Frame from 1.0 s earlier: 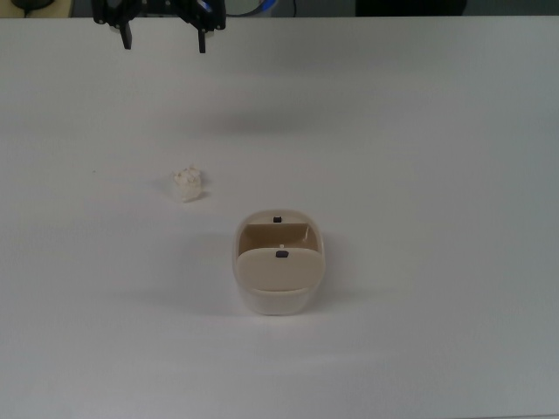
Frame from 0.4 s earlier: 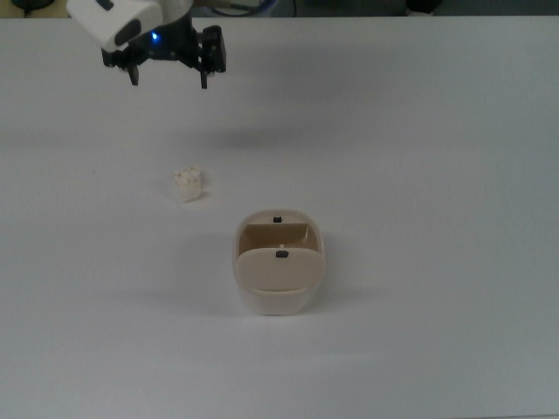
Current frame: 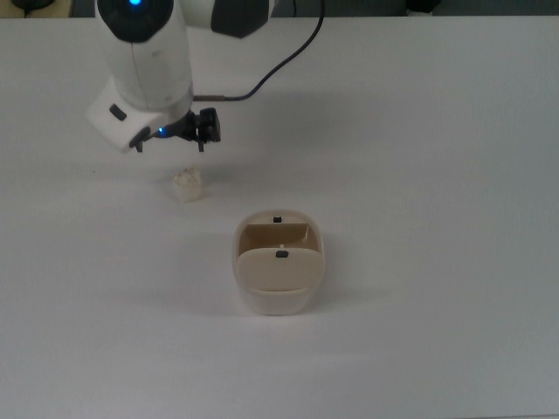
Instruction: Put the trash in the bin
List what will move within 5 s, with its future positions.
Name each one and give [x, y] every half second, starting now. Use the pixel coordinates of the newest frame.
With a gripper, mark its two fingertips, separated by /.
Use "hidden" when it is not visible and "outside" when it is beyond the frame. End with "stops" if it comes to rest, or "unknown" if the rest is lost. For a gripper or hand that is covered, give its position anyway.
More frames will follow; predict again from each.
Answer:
crumpled white paper ball: [188, 184] [188, 184] [188, 184] [186, 200] [202, 190] [258, 247] hidden hidden hidden hidden hidden
black two-finger gripper: [140, 151]/[201, 151] [154, 179]/[207, 176] [164, 180]/[208, 172] [169, 198]/[200, 193] [183, 191]/[218, 185] [238, 242]/[279, 232] [219, 226]/[285, 216] [190, 151]/[258, 144] [180, 119]/[248, 115] [179, 114]/[247, 110] [178, 113]/[246, 109]

